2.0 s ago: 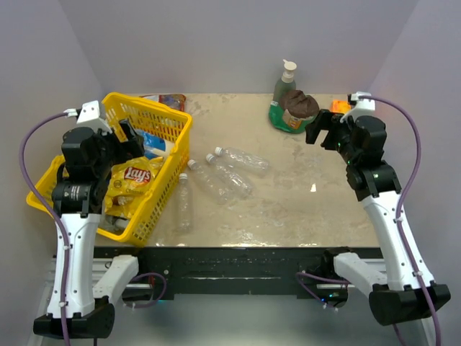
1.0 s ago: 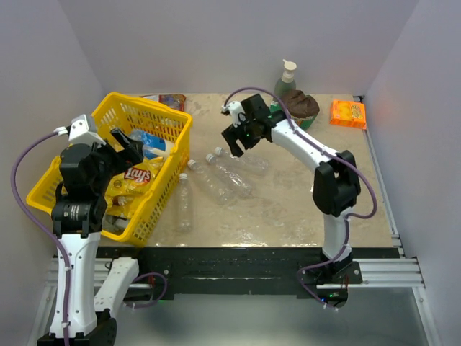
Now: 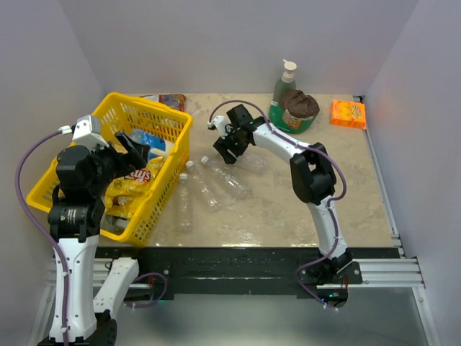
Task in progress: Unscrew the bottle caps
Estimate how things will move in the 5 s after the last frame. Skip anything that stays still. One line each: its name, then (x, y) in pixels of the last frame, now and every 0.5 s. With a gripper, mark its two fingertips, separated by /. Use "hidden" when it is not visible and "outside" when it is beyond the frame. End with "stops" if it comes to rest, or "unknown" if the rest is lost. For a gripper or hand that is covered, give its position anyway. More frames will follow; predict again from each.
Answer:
clear plastic bottle: (241, 159) (250, 150) (252, 138) (251, 137) (250, 138) (251, 139) (250, 150) (248, 168) (246, 180) stops
white and blue bottle cap: hidden (226, 135) (236, 106) (239, 101) (241, 99) (241, 99) (244, 113) (248, 136) (251, 151) stops
robot's left gripper: (123, 153)/(148, 145) (141, 140)/(162, 140) (204, 136)/(217, 143) (235, 140)/(249, 146) (256, 146)/(269, 154) (261, 149)/(270, 154) (259, 152)/(267, 157) (243, 184)/(252, 191) (245, 191)/(255, 198) stops
robot's right gripper: (228, 161)/(236, 150) (234, 148)/(245, 138) (243, 122)/(253, 116) (244, 123)/(248, 120) (244, 126)/(247, 124) (245, 127)/(247, 125) (245, 130)/(249, 127) (248, 122)/(260, 119) (247, 140)/(260, 137) (246, 145)/(254, 143) (244, 146)/(252, 145)

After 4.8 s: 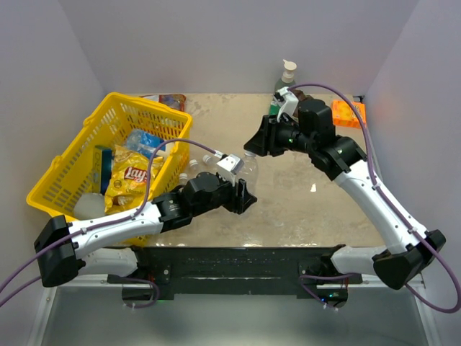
clear plastic bottle: (246, 181) (246, 181) (241, 186) (237, 192) (237, 191) (238, 183) (238, 182) (238, 182) (238, 182) (236, 183) (235, 187)
white and blue bottle cap: (250, 152) (249, 152) (242, 157) (239, 163) (238, 160) (236, 150) (236, 149) (235, 149) (234, 149) (231, 150) (231, 155)
robot's left gripper: (245, 191)/(256, 198) (245, 191)/(256, 198) (241, 193)/(252, 200) (242, 204)/(249, 213) (243, 204)/(250, 213) (240, 189)/(251, 195) (238, 190)/(249, 195) (237, 190)/(249, 195) (237, 191)/(249, 195) (237, 190)/(249, 195) (241, 196)/(249, 204)
robot's right gripper: (245, 146)/(253, 144) (244, 147)/(250, 146) (235, 151)/(239, 149) (234, 163)/(235, 158) (235, 162)/(237, 154) (239, 139)/(249, 137) (236, 143)/(246, 141) (231, 146)/(240, 144) (230, 147)/(238, 145) (228, 147)/(234, 145) (229, 154)/(230, 151)

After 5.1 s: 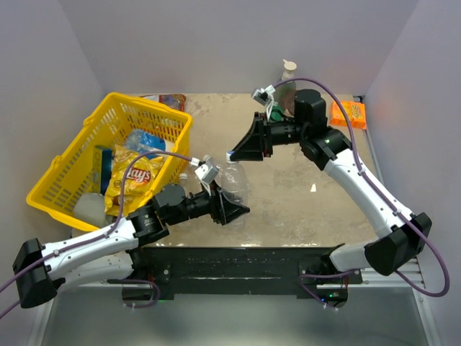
clear plastic bottle: (235, 189) (236, 191) (234, 183) (237, 181) (239, 182) (240, 182) (242, 182) (242, 182) (238, 187) (237, 191) (235, 185)
robot's left gripper: (242, 199)/(249, 208) (243, 201)/(249, 210) (236, 193)/(247, 197) (237, 192)/(248, 196) (240, 193)/(251, 197) (240, 193)/(252, 197) (243, 192)/(254, 197) (244, 192)/(256, 196) (243, 198)/(251, 205) (246, 203)/(250, 212) (238, 195)/(246, 201)
robot's right gripper: (230, 158)/(230, 154) (232, 164)/(232, 155) (235, 144)/(242, 140) (236, 147)/(244, 145) (232, 149)/(241, 146) (233, 148)/(241, 146) (231, 148)/(240, 146) (232, 147)/(239, 145) (227, 155)/(230, 151) (230, 162)/(229, 156) (237, 147)/(245, 139)

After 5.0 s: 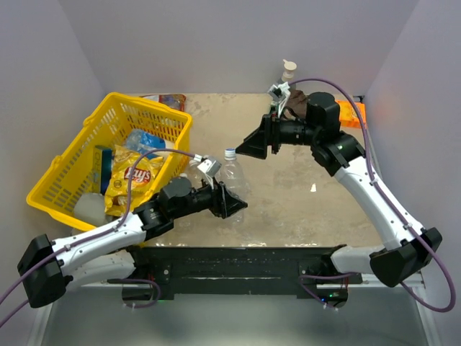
clear plastic bottle: (235, 185) (236, 183) (237, 182) (239, 183) (242, 183) (241, 183) (240, 186) (240, 189) (235, 186) (227, 180) (222, 167)
white and blue bottle cap: (230, 153) (232, 150) (233, 150) hidden hidden hidden hidden (240, 156) hidden hidden hidden
robot's left gripper: (238, 196)/(246, 203) (238, 194)/(248, 198) (238, 194)/(249, 198) (240, 194)/(250, 199) (244, 195)/(254, 200) (246, 194)/(253, 200) (251, 196)/(254, 205) (250, 200)/(251, 210) (248, 208)/(250, 216) (236, 195)/(243, 201) (227, 178)/(237, 182)
robot's right gripper: (236, 149)/(244, 140) (235, 148)/(244, 145) (232, 151)/(240, 149) (230, 151)/(239, 149) (230, 152)/(237, 150) (225, 152)/(230, 149) (231, 153)/(231, 150) (232, 155)/(232, 152) (239, 138)/(240, 134) (280, 132)/(286, 132) (309, 150)/(316, 152)

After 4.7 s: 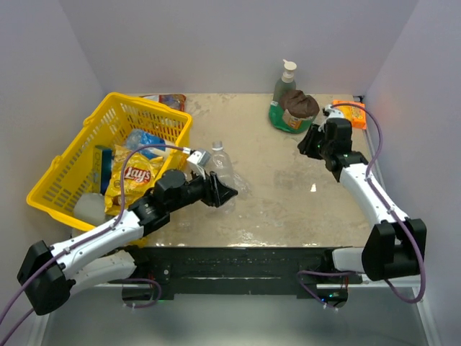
clear plastic bottle: (223, 177) (221, 157) (219, 139) (215, 131) (213, 131) (229, 155) (242, 179) (244, 185) (244, 185) (267, 166) (292, 146)
robot's left gripper: (228, 186)/(237, 191) (227, 171)/(237, 175) (222, 148)/(233, 151) (218, 142)/(229, 144) (217, 141)/(228, 143) (227, 159)/(236, 164) (247, 192)/(252, 200) (248, 195)/(253, 203) (247, 195)/(253, 204) (229, 171)/(246, 182) (206, 152)/(229, 156)
robot's right gripper: (299, 146)/(306, 147) (314, 152)/(321, 154) (318, 149)/(325, 151) (318, 147)/(326, 149) (316, 146)/(330, 150) (317, 124)/(334, 130) (252, 139)/(261, 134) (241, 157)/(248, 151) (243, 155)/(246, 152) (277, 121)/(283, 119) (304, 111)/(311, 110)

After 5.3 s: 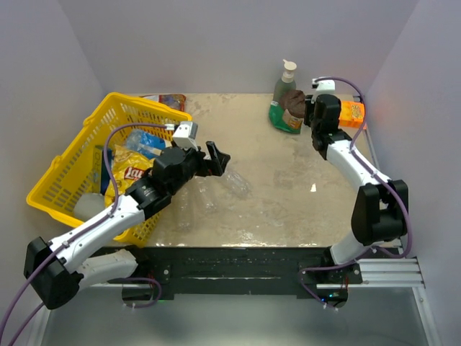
clear plastic bottle: (229, 176) (229, 176) (229, 176) (229, 176) (229, 176) (229, 176) (229, 176) (230, 177) (233, 176) (252, 140) (248, 147)
robot's left gripper: (205, 153)/(228, 156) (206, 154)/(229, 156) (206, 154)/(230, 156) (206, 154)/(230, 156) (206, 155)/(229, 157) (185, 151)/(209, 148) (182, 159)/(206, 157) (185, 161)/(208, 160) (190, 160)/(213, 159) (216, 153)/(235, 157) (227, 152)/(241, 158)
robot's right gripper: (309, 110)/(316, 110) (306, 110)/(313, 110) (301, 111)/(316, 111) (296, 112)/(316, 111) (296, 99)/(319, 98) (230, 116)/(247, 106) (215, 167)/(228, 157) (213, 170)/(226, 160) (217, 167)/(228, 160) (236, 124)/(250, 117) (232, 136)/(241, 133)

